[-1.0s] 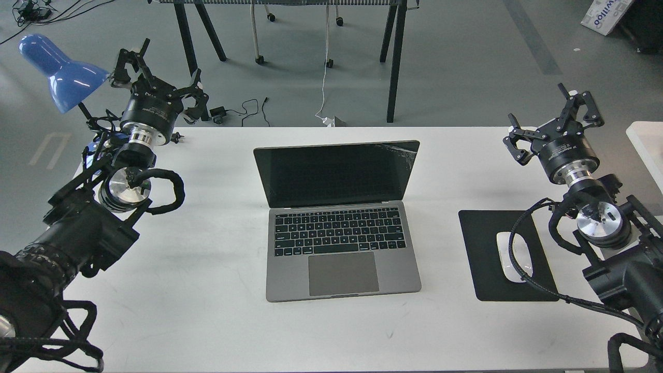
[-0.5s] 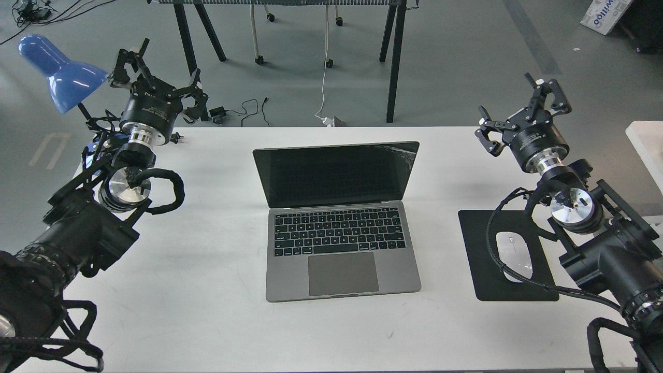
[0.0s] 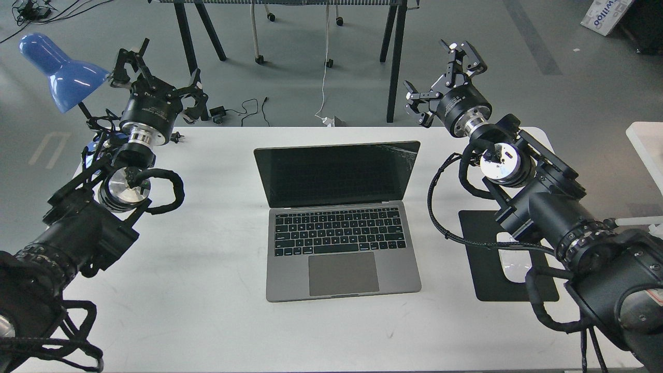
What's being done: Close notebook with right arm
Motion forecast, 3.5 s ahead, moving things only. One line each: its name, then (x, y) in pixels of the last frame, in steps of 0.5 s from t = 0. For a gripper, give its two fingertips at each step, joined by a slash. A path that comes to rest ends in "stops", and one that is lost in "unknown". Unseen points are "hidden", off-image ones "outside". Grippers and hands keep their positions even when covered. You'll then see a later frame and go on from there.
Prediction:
grey laptop: (339, 222) (340, 237) (341, 247) stops
robot's right gripper: (441, 40)/(407, 77) (410, 87)/(382, 127) (402, 156)/(382, 198) (390, 203)/(376, 245) (401, 213)/(388, 253) (398, 214)/(385, 254) (425, 162)/(403, 203) (531, 33)/(483, 76)

